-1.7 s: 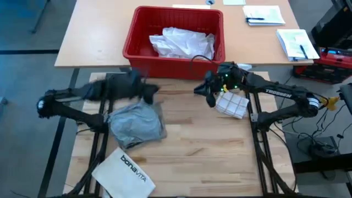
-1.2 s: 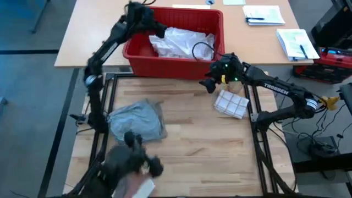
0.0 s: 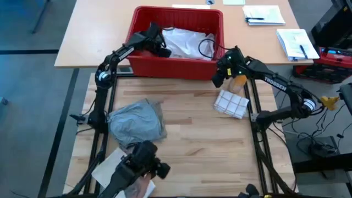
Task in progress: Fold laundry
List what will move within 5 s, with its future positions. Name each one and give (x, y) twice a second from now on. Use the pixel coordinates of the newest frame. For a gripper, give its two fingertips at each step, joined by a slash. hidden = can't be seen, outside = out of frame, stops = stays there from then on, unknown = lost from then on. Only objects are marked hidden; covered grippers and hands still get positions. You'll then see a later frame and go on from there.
red plastic bin: (174, 42) (166, 52) (155, 60) (152, 62) stops
white shirt: (183, 45) (175, 54) (165, 61) (161, 63) (161, 63) (160, 64) (160, 65) (159, 65) (155, 64) (148, 63) (152, 83)
left gripper: (157, 58)/(160, 56) (145, 70)/(148, 68) (136, 76)/(140, 75) (138, 67)/(144, 62) (136, 67)/(145, 61) (136, 68)/(146, 61) (138, 67)/(144, 63) (137, 62)/(139, 60) (136, 52)/(138, 50) (138, 40)/(139, 38) (152, 75)/(153, 73)
right gripper: (213, 79)/(216, 69) (212, 77)/(215, 69) (209, 72)/(211, 67) (207, 71)/(207, 68) (205, 73)/(206, 71) (205, 71)/(206, 68) stops

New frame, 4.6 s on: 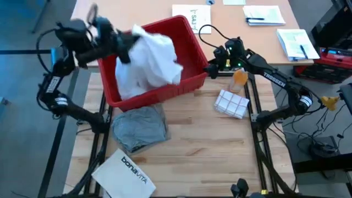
white shirt: (147, 63) (154, 87) (161, 112) (164, 123) (165, 124) (166, 126) (167, 126) (169, 127) (172, 129) stops
left gripper: (138, 38)/(139, 36) (156, 84)/(157, 82) (173, 131)/(174, 129) (174, 149)/(176, 144) (163, 148)/(169, 140) (153, 147)/(162, 135) (141, 117)/(146, 107) (137, 104)/(140, 99) (144, 116)/(148, 108) (156, 145)/(164, 131) (147, 148)/(149, 137)
right gripper: (203, 70)/(205, 68) (203, 70)/(205, 68) (203, 70)/(205, 68) (202, 69)/(204, 66) (200, 68)/(202, 64) (198, 66)/(200, 62) (193, 73)/(197, 67) (192, 77)/(196, 70) (190, 85)/(193, 77) (182, 105)/(181, 93) (164, 108)/(166, 100)

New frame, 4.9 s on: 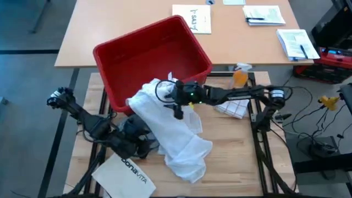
red plastic bin: (151, 64) (150, 63) (150, 63) (154, 59) (158, 54) (166, 47) (173, 39) (177, 36) stops
white shirt: (172, 129) (172, 128) (175, 130) (183, 136) (190, 142) stops
grey garment: (144, 133) (144, 133) (144, 133) (144, 132) (144, 131) (144, 131) (144, 131) (144, 131) (143, 125) (142, 116) (141, 107)
left gripper: (150, 151)/(154, 141) (135, 134)/(131, 123) (129, 124)/(124, 115) (133, 116)/(131, 107) (136, 107)/(137, 98) (144, 90)/(145, 83) (152, 73)/(153, 67) (154, 94)/(156, 89) (149, 113)/(151, 110) (141, 118)/(143, 115) (140, 110)/(142, 108)
right gripper: (164, 106)/(165, 97) (167, 117)/(168, 114) (208, 142)/(208, 140) (217, 147)/(216, 142) (227, 151)/(224, 145) (225, 149)/(223, 142) (223, 147)/(222, 139) (220, 146)/(218, 136) (217, 146)/(215, 136) stops

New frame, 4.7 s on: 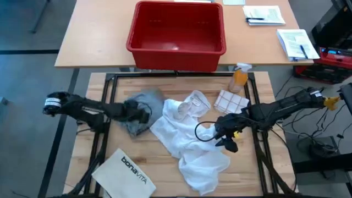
white shirt: (191, 142) (191, 141) (190, 140) (190, 140) (190, 140) (190, 140) (188, 140) (184, 140) (179, 140) stops
grey garment: (142, 112) (140, 104) (138, 96) stops
left gripper: (139, 120)/(140, 118) (141, 104)/(144, 101) (144, 88)/(147, 84) (150, 109)/(154, 100) (147, 137)/(154, 127) (150, 140)/(155, 134) (144, 139)/(146, 137) (128, 142)/(131, 140) (117, 148)/(120, 146) (117, 146)/(127, 141) (148, 121)/(155, 114)
right gripper: (215, 146)/(214, 137) (216, 148)/(214, 138) (217, 150)/(215, 138) (210, 143)/(207, 127) (205, 144)/(203, 129) (205, 146)/(202, 132) (206, 146)/(204, 132) (208, 146)/(206, 131) (208, 145)/(206, 130) (207, 129)/(208, 115) (207, 112)/(209, 102)

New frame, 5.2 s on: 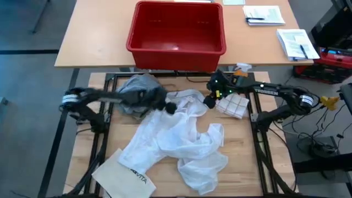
white shirt: (178, 141) (178, 141) (178, 141) (178, 141) (177, 144) (177, 146) (177, 147) (177, 147) (177, 147) (175, 148) (172, 148)
left gripper: (163, 109)/(168, 102) (171, 99)/(177, 95) (177, 92)/(183, 90) (175, 95)/(178, 93) (170, 103)/(172, 100) (164, 111)/(166, 108) (164, 115)/(166, 113) (167, 118)/(169, 115) (170, 120)/(172, 118) (163, 114)/(163, 112) (157, 110)/(157, 108)
right gripper: (207, 105)/(209, 97) (205, 106)/(206, 98) (202, 106)/(203, 100) (199, 108)/(200, 105) (188, 117)/(189, 114) (177, 125)/(178, 122) (175, 128)/(176, 124) (179, 127)/(179, 121) (182, 125)/(181, 118) (185, 124)/(184, 116) (191, 133)/(191, 126)

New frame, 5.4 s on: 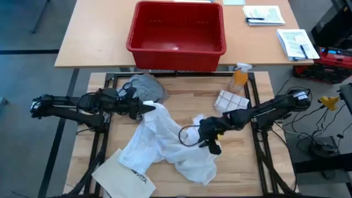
white shirt: (170, 147) (170, 149) (170, 150) (170, 150) (171, 149) (175, 147) (176, 148) (176, 151) (176, 154) (176, 156) (177, 158)
left gripper: (155, 109)/(155, 107) (155, 110)/(155, 108) (155, 110)/(155, 108) (154, 107)/(155, 105) (154, 99)/(154, 96) (152, 88)/(153, 86) (153, 86)/(154, 84) (156, 96)/(156, 94) (154, 110)/(157, 99) (150, 124)/(158, 100) (148, 131)/(158, 100)
right gripper: (200, 146)/(199, 140) (207, 151)/(205, 143) (208, 148)/(207, 140) (202, 138)/(201, 133) (205, 151)/(205, 147) (217, 183)/(218, 180) outside (216, 196)/(213, 191) (212, 177)/(211, 171) (207, 144)/(208, 137) (204, 126)/(206, 119)

